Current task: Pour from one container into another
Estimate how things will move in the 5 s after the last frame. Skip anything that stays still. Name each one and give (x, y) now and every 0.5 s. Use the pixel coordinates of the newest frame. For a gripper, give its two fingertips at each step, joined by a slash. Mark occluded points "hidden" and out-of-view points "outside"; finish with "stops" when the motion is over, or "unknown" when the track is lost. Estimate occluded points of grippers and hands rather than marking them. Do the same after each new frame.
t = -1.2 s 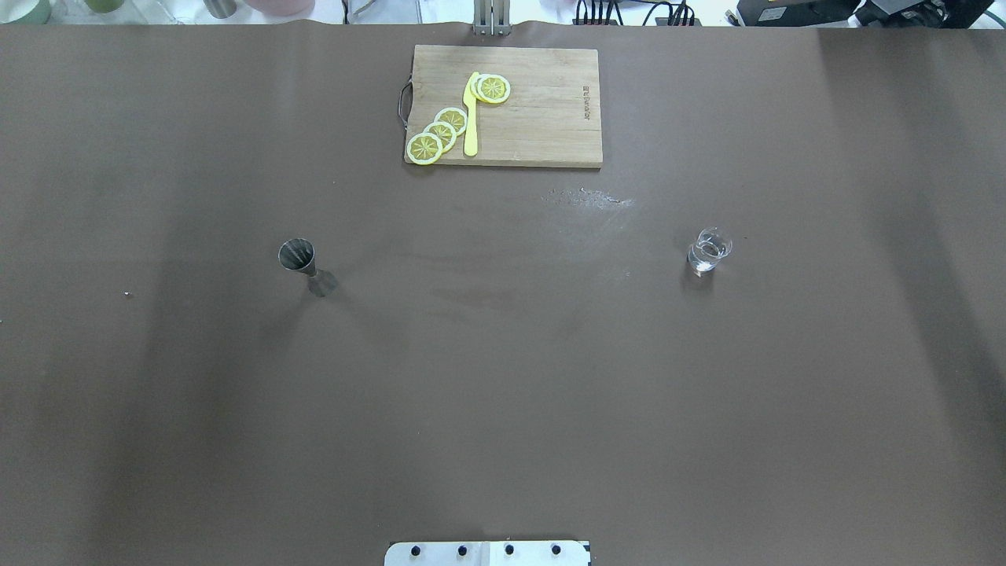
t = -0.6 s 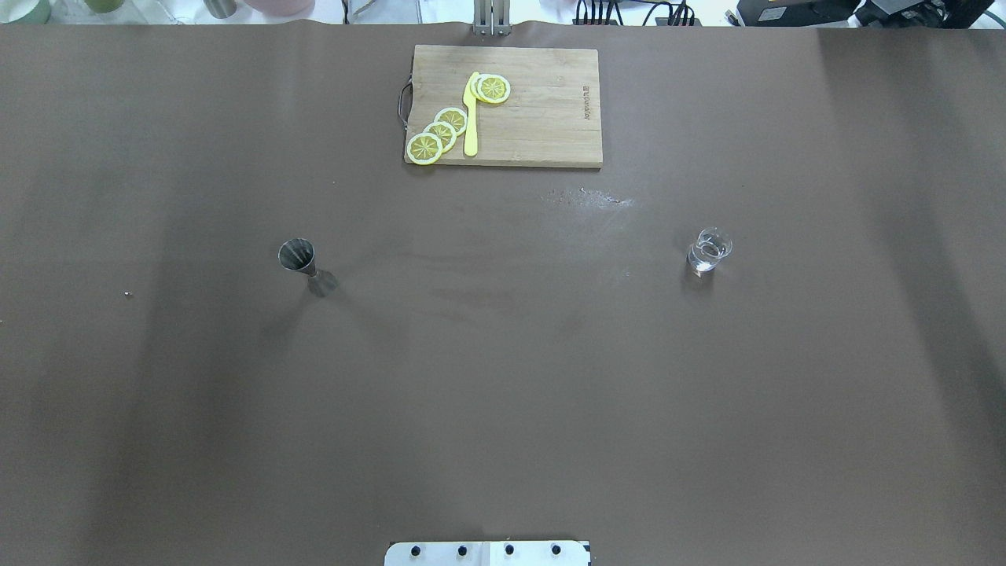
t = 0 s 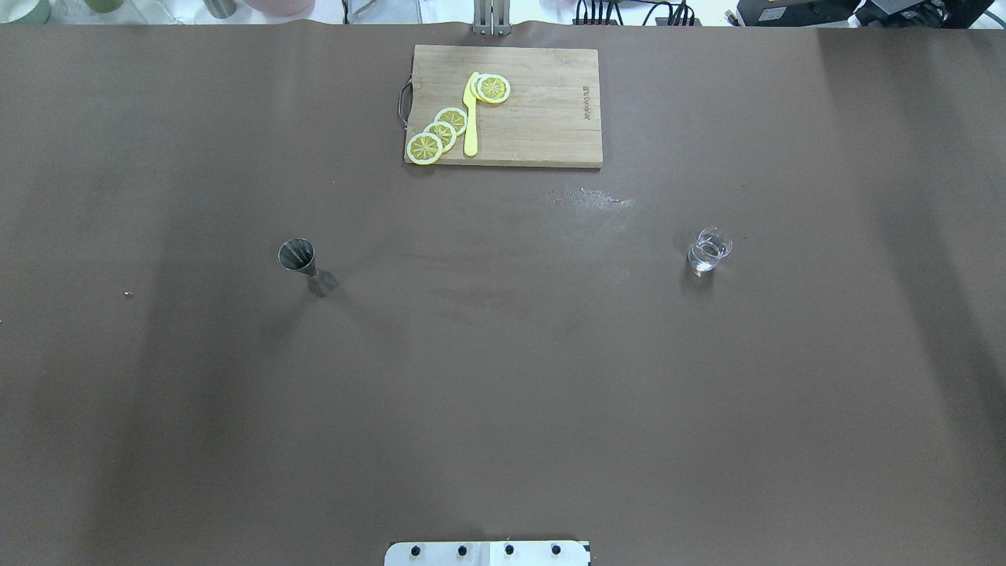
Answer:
robot's right gripper: outside outside outside outside outside outside outside outside (983, 174)/outside (932, 175)/(968, 145) (888, 171)/(918, 137)

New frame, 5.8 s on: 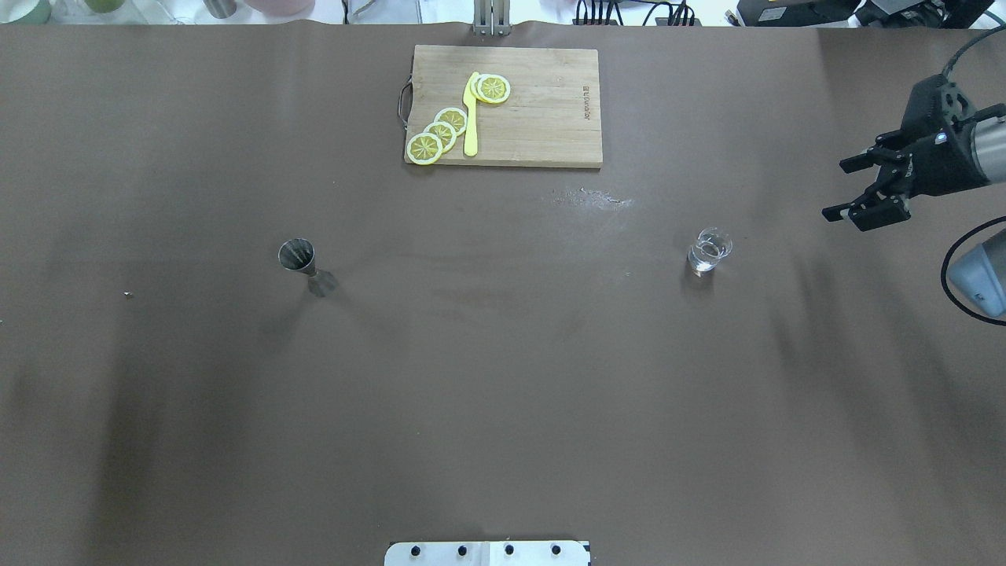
robot's left gripper: outside outside outside outside outside outside outside outside outside/(11, 271) (51, 250)/(91, 268) (140, 269)/(175, 298)
robot's right gripper: (826, 205)/(842, 160) (788, 231)/(795, 178) (771, 240)/(772, 185) (746, 239)/(745, 185) (740, 256)/(736, 203) (736, 271)/(729, 218) (732, 277)/(724, 224) (725, 272)/(717, 220) (723, 272)/(715, 221) (717, 275)/(709, 224) (709, 276)/(702, 226)

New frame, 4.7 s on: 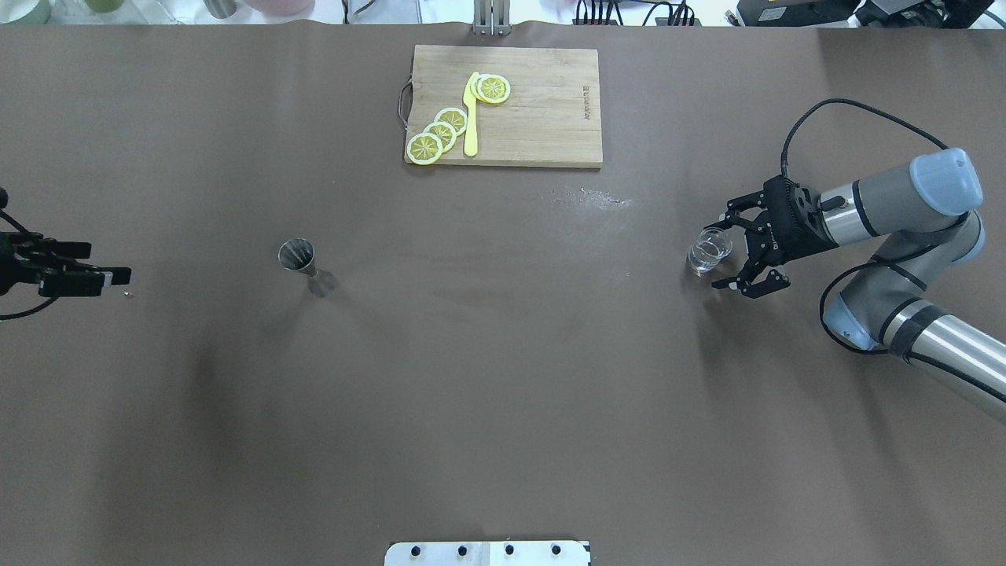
small clear glass beaker: (709, 252) (709, 252) (709, 252) (709, 252) (710, 250) (715, 243) (724, 229) (735, 212) (745, 195) (753, 178) (750, 173)
robot's left gripper: (89, 252)/(126, 276) (167, 279)/(204, 310) (201, 270)/(244, 300) (225, 269)/(274, 296) (205, 287)/(260, 312) (186, 309)/(249, 330) (221, 324)/(279, 331) (223, 335)/(279, 331) (226, 327)/(283, 321) (245, 307)/(302, 300) (238, 295)/(298, 288)
robot's right gripper: (713, 276)/(706, 226) (707, 275)/(700, 228) (704, 272)/(698, 232) (699, 265)/(696, 238) (699, 262)/(695, 235) (704, 253)/(701, 225) (712, 238)/(710, 211) (720, 224)/(719, 195) (735, 205)/(734, 176) (737, 191)/(737, 162) (733, 187)/(733, 158)

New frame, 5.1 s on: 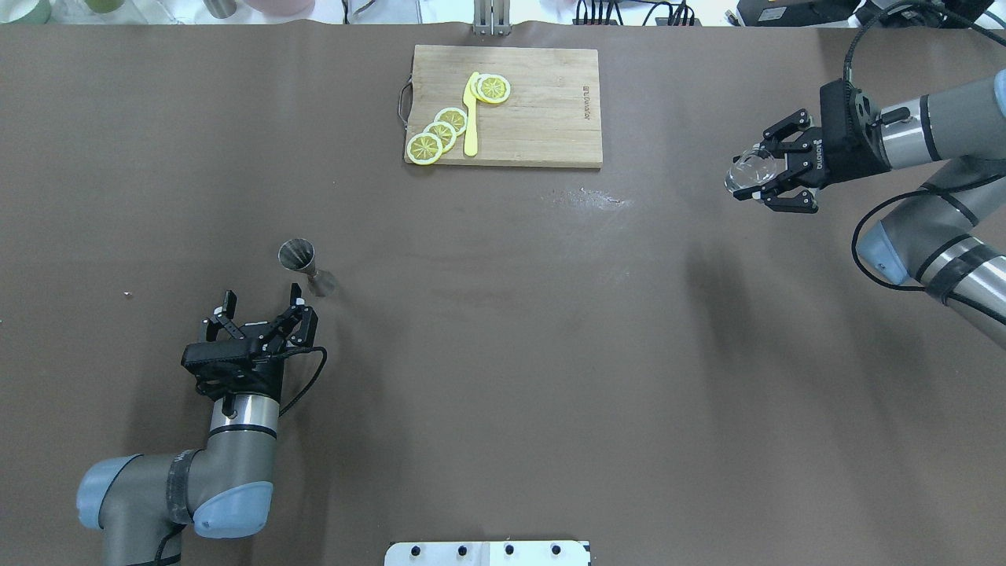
small clear glass beaker: (750, 171) (754, 171) (758, 170) (761, 167) (754, 163) (752, 161) (749, 153) (729, 130) (714, 118) (704, 114) (681, 112)
steel jigger: (300, 259) (300, 259) (300, 259) (300, 259) (300, 259) (300, 258) (327, 254) (357, 236) (420, 216) (452, 213) (485, 203)
robot's left gripper: (235, 291)/(296, 284) (245, 281)/(306, 274) (273, 282)/(331, 275) (271, 266)/(322, 259) (276, 258)/(319, 253) (302, 253)/(315, 251) (324, 250)/(338, 249) (349, 236)/(363, 237) (407, 217)/(421, 220) (442, 215)/(456, 220) (471, 208)/(485, 213)
robot's right gripper: (734, 187)/(734, 157) (739, 185)/(738, 155) (743, 189)/(743, 160) (744, 181)/(744, 152) (739, 177)/(739, 148) (737, 176)/(738, 147) (735, 169)/(736, 141) (714, 146)/(715, 117) (699, 136)/(700, 105) (688, 133)/(687, 101) (667, 134)/(664, 101)

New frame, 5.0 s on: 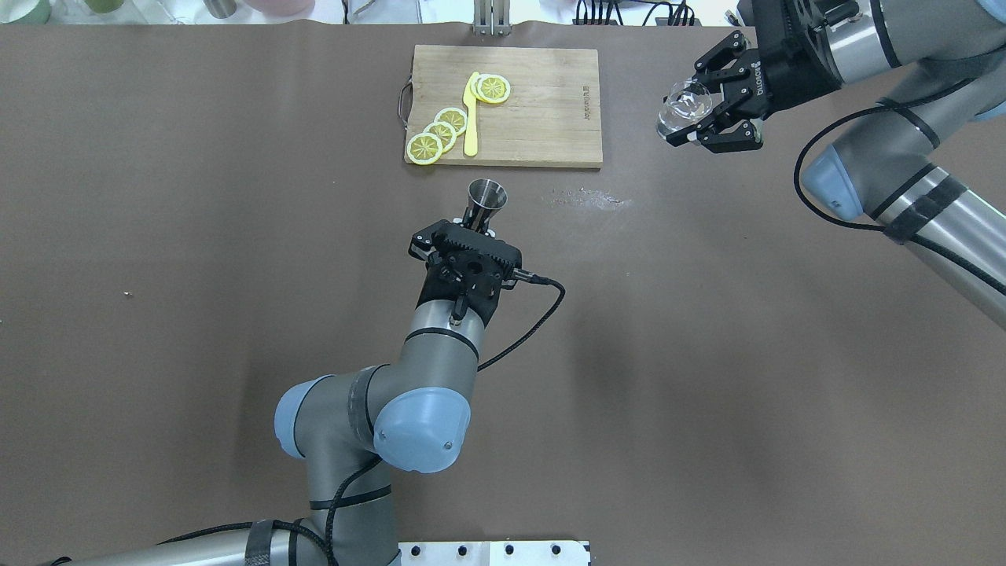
small clear glass beaker: (682, 112) (652, 114) (635, 118) (620, 122) (606, 127) (598, 135) (590, 144) (581, 156) stops
steel jigger: (484, 204) (508, 180) (514, 182) (518, 186) (522, 190) (526, 192) stops
robot's left gripper: (469, 208)/(483, 213) (498, 189)/(512, 195) (499, 181)/(512, 187) (501, 185)/(515, 191) (508, 201)/(522, 207) (519, 202)/(533, 207) stops
robot's right gripper: (668, 134)/(666, 101) (639, 141)/(635, 108) (627, 141)/(623, 107) (610, 148)/(606, 115) (598, 155)/(593, 123) (590, 166)/(585, 134) (584, 171)/(579, 138) (575, 184)/(569, 152) (573, 191)/(567, 160) stops

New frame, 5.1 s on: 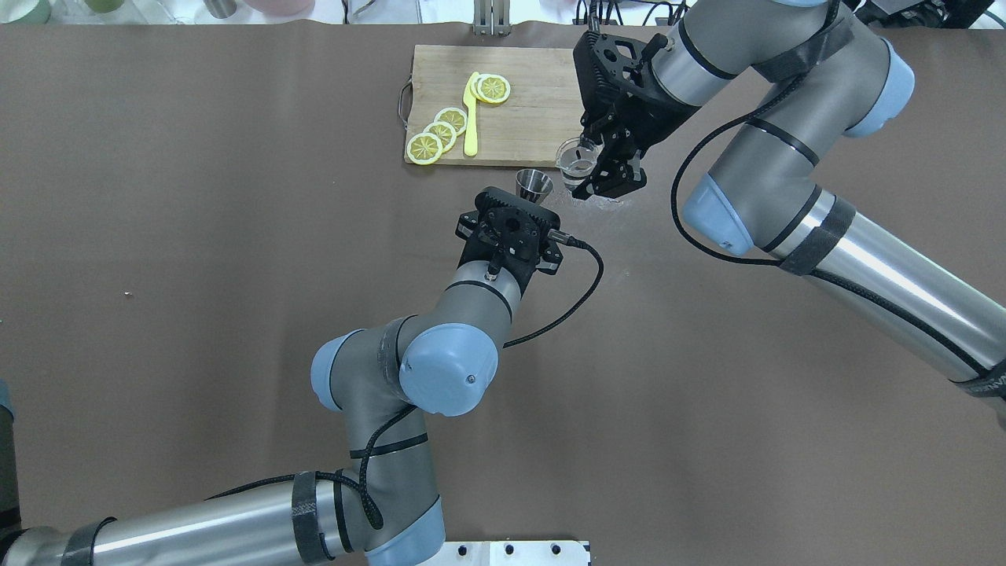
small clear glass beaker: (578, 162) (577, 156) (572, 149) (568, 143) (565, 146) (561, 153) (568, 160) stops

